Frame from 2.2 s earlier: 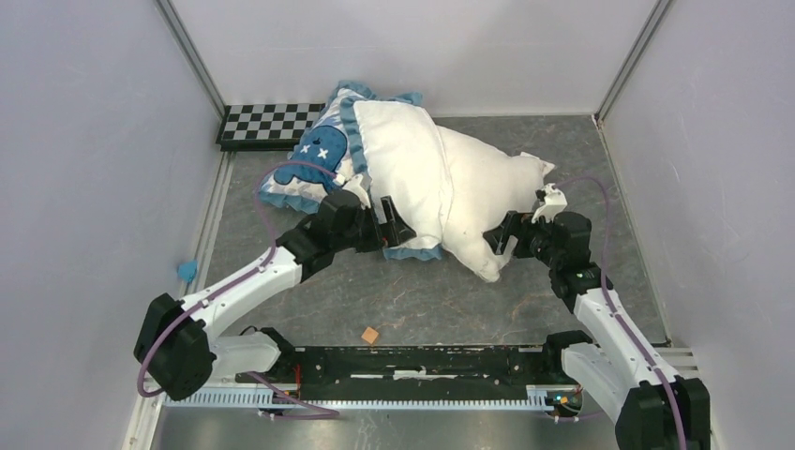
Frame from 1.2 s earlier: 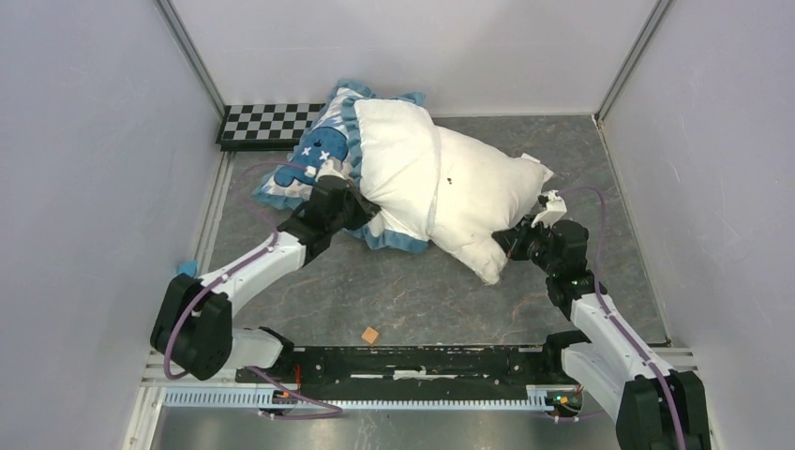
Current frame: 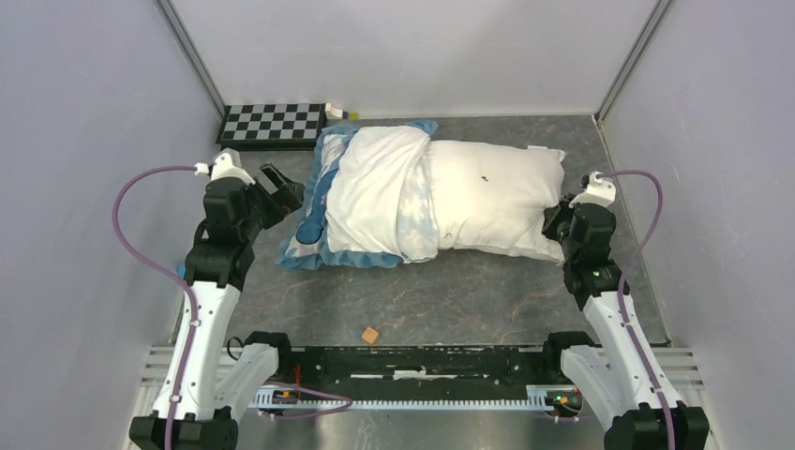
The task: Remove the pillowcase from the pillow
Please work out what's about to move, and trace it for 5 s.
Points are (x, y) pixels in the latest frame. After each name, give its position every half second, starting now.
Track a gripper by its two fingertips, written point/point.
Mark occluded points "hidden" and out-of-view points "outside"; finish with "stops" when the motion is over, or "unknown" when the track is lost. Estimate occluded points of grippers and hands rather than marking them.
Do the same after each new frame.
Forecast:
white pillow: (445, 196) (445, 199) (445, 203) (445, 203) (441, 204) (429, 206) (417, 208) (411, 209) (417, 207) (433, 206) (446, 210)
blue and white ruffled pillowcase: (366, 195) (367, 197) (366, 203) (368, 203) (360, 206) (345, 211) (333, 216) (328, 218) (338, 223) (359, 229) (373, 230)
robot's left gripper: (274, 204)/(303, 187) (308, 189)/(344, 181) (363, 180)/(403, 183) (408, 177)/(446, 185) (374, 197)/(398, 198) (331, 210)/(333, 210) (351, 214)/(352, 213) (352, 215)/(354, 215) (349, 216)/(350, 215) (356, 216)/(357, 216) (357, 215)/(358, 214)
robot's right gripper: (548, 209)/(550, 210) (524, 178)/(560, 183) (495, 172)/(527, 168) (460, 194)/(488, 186) (467, 201)/(497, 196) (491, 197)/(525, 197) (461, 196)/(495, 182) (427, 223)/(458, 203) (451, 211)/(451, 211) (509, 204)/(509, 204) (532, 207)/(532, 207)

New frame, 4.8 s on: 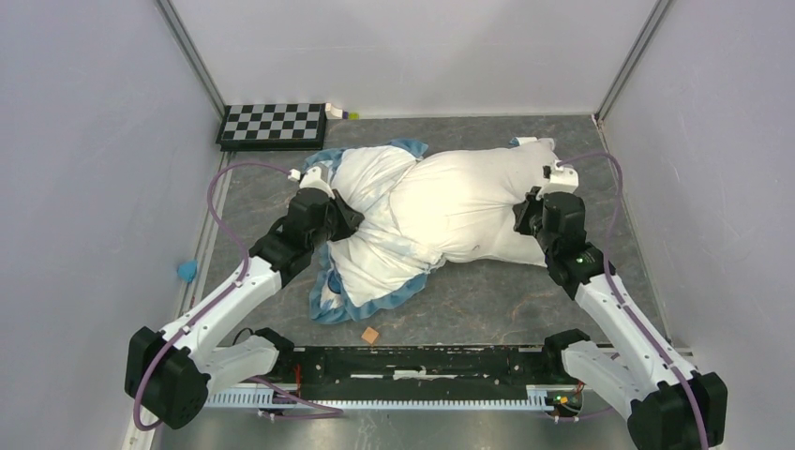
white pillow: (443, 209) (450, 211) (452, 207) (452, 215) (453, 215) (454, 217) (453, 212) (450, 209) (444, 209) (445, 225) (441, 231)
blue and white ruffled pillowcase: (370, 229) (377, 231) (372, 218) (369, 225) (368, 225) (368, 223) (367, 214) (366, 207) (366, 208) (343, 210) (344, 207)
robot's left gripper: (357, 216)/(359, 216) (353, 212)/(355, 211) (357, 184)/(358, 184) (345, 189)/(380, 187) (399, 274)/(436, 277) (398, 258)/(432, 250) (394, 250)/(412, 243) (368, 253)/(369, 252) (347, 236)/(348, 235) (338, 207)/(339, 207) (363, 193)/(364, 193)
robot's right gripper: (521, 205)/(521, 205) (538, 207)/(538, 207) (538, 199)/(539, 199) (506, 197)/(541, 194) (479, 236)/(512, 225) (470, 253)/(500, 244) (478, 243)/(489, 241) (493, 229)/(493, 229) (516, 203)/(516, 203) (511, 169)/(543, 162) (441, 208)/(465, 174)

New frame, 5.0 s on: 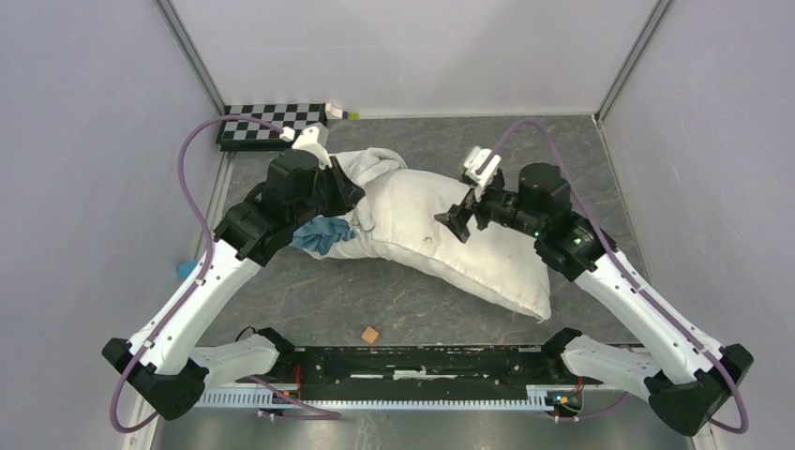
white pillow: (441, 231) (443, 228) (448, 218) (469, 202) (473, 199) (482, 199) (484, 199) (485, 199) (486, 200) stops
blue and white ruffled pillowcase: (344, 206) (347, 207) (353, 208) (370, 194) (377, 191) (384, 189) stops
robot's left gripper: (363, 192)/(364, 192) (360, 189)/(361, 189) (329, 187)/(330, 187) (328, 175)/(329, 175) (318, 177)/(350, 178) (307, 211)/(340, 200) (338, 248)/(351, 222) (331, 235)/(331, 203) (325, 228)/(325, 204) (312, 224)/(311, 198) (326, 212)/(326, 197)
robot's right gripper: (436, 213)/(459, 178) (410, 248)/(424, 210) (447, 198)/(447, 198) (482, 176)/(482, 176) (485, 182)/(485, 182) (489, 181)/(489, 181) stops

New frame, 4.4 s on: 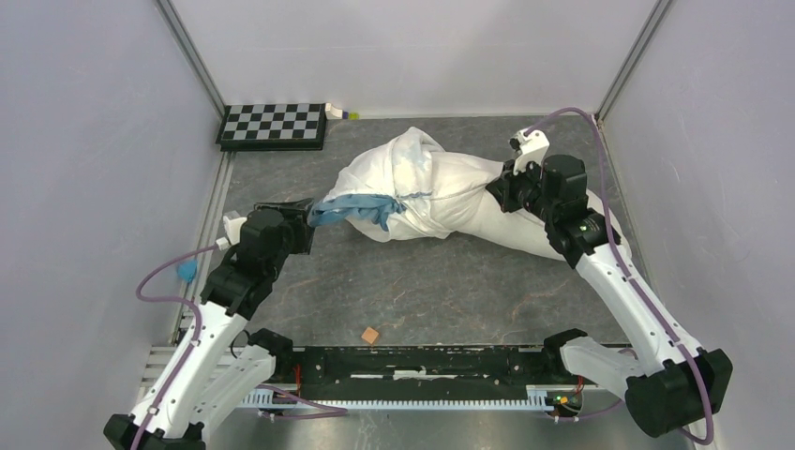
white pillow: (488, 200) (491, 202) (494, 204) (497, 211) (497, 214) (499, 214) (504, 218) (511, 221) (552, 227) (538, 217) (495, 195)
blue and white ruffled pillowcase: (385, 188) (385, 189) (385, 191) (370, 201) (366, 205) (366, 205) (366, 208) (356, 218) (331, 232) (327, 234) (339, 231)
robot's left gripper: (312, 223)/(311, 200) (325, 214)/(325, 197) (323, 203)/(323, 203) (279, 198)/(279, 198) (272, 197)/(272, 197) (280, 203)/(280, 202) (282, 215)/(282, 214) (265, 226)/(265, 225) (226, 236)/(226, 236) (263, 206)/(263, 206) (321, 203)/(321, 203)
robot's right gripper: (491, 182)/(491, 182) (492, 184)/(492, 184) (494, 187)/(494, 187) (506, 186)/(506, 186) (506, 187)/(506, 187) (505, 193)/(505, 193) (519, 202)/(519, 202) (534, 202)/(534, 202) (579, 217)/(579, 217) (535, 205)/(535, 205) (484, 206)/(484, 206)

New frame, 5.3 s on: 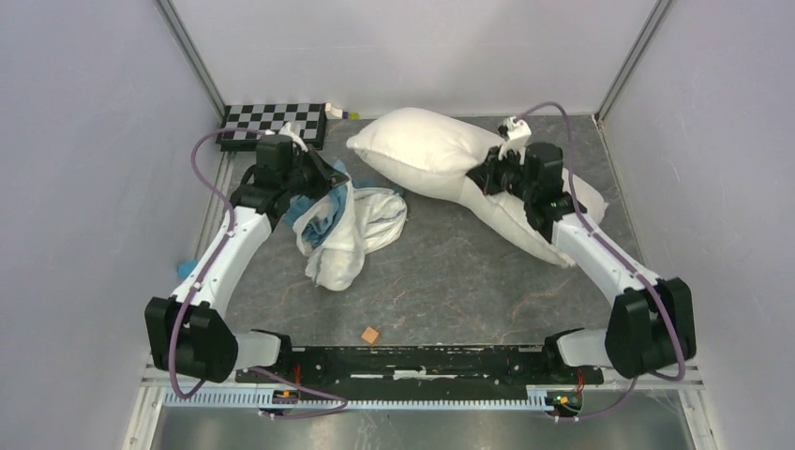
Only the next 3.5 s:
white pillow: (479, 178) (448, 215) (425, 238) stops
blue and white ruffled pillowcase: (345, 227) (325, 236) (315, 241) (321, 241) stops
robot's left gripper: (346, 179)/(347, 179) (315, 85)/(333, 72) (267, 191)/(297, 172) (267, 226)/(297, 211) (257, 237)/(289, 224) (272, 217)/(303, 210) (283, 211)/(314, 209) (283, 211)/(314, 209)
robot's right gripper: (469, 171)/(469, 171) (444, 152)/(470, 138) (503, 169)/(543, 160) (531, 219)/(570, 221) (541, 220)/(579, 222) stops

